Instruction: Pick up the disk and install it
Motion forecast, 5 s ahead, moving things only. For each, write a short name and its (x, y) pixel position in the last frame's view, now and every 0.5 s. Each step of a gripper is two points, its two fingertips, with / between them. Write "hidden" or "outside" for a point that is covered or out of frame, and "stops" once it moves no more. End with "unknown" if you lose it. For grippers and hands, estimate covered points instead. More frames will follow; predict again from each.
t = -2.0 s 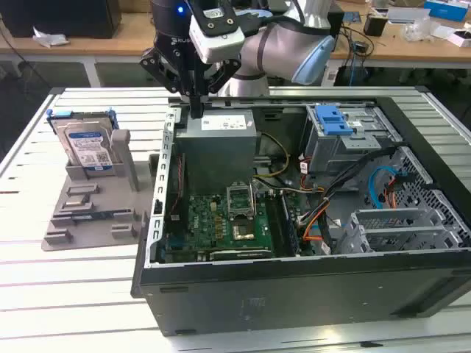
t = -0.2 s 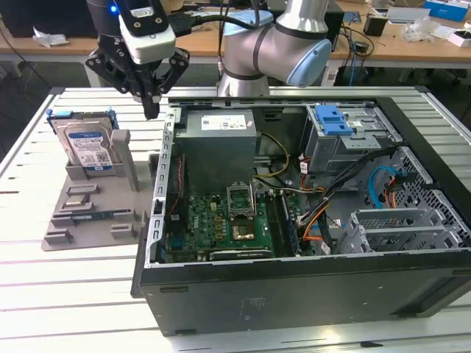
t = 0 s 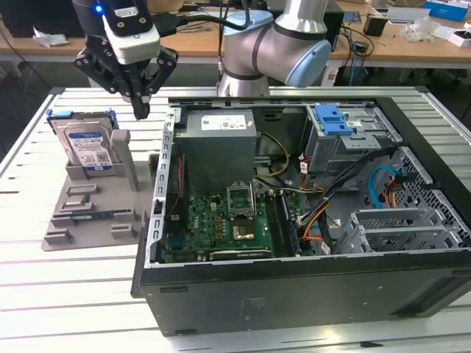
black robot gripper: (138, 119)/(144, 118) (128, 119)/(134, 117) (121, 118)/(127, 116) (116, 116)/(121, 115) (106, 114)/(112, 112) (97, 111)/(103, 110) (88, 109)/(94, 108) (79, 109)/(85, 107) (70, 108)/(76, 107) (63, 108)/(69, 106) (55, 107)/(61, 105)

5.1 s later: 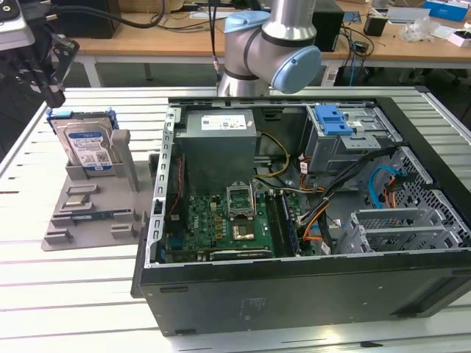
black robot gripper: (54, 107)/(60, 105) (47, 106)/(53, 105) (43, 105)/(49, 104) (40, 104)/(46, 103) stops

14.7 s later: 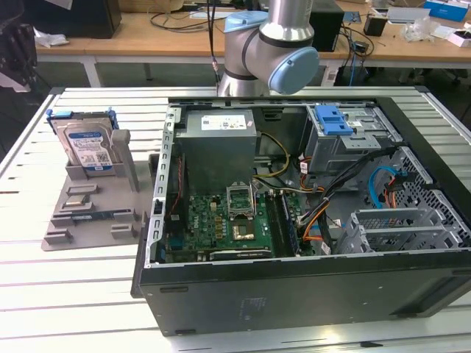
black robot gripper: (36, 104)/(38, 101) (36, 104)/(38, 101) (35, 106)/(40, 99) (32, 108)/(43, 96) (38, 106)/(46, 96) (43, 104)/(50, 96) (49, 101)/(53, 96) (54, 99)/(57, 96) (59, 98)/(61, 94) (63, 98)/(65, 94) (65, 103)/(68, 95)

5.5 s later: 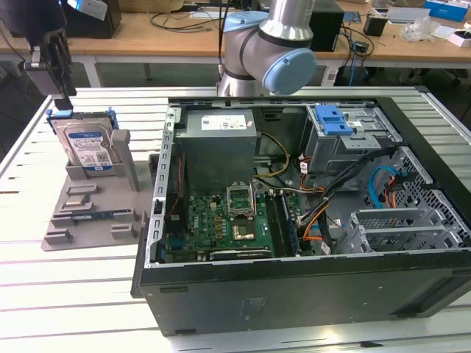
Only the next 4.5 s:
black robot gripper: (65, 110)/(71, 96) (66, 115)/(72, 101) (67, 121)/(73, 107) (69, 127)/(75, 113) (70, 131)/(76, 117) (71, 135)/(76, 121) (72, 138)/(77, 125) (72, 138)/(76, 128) stops

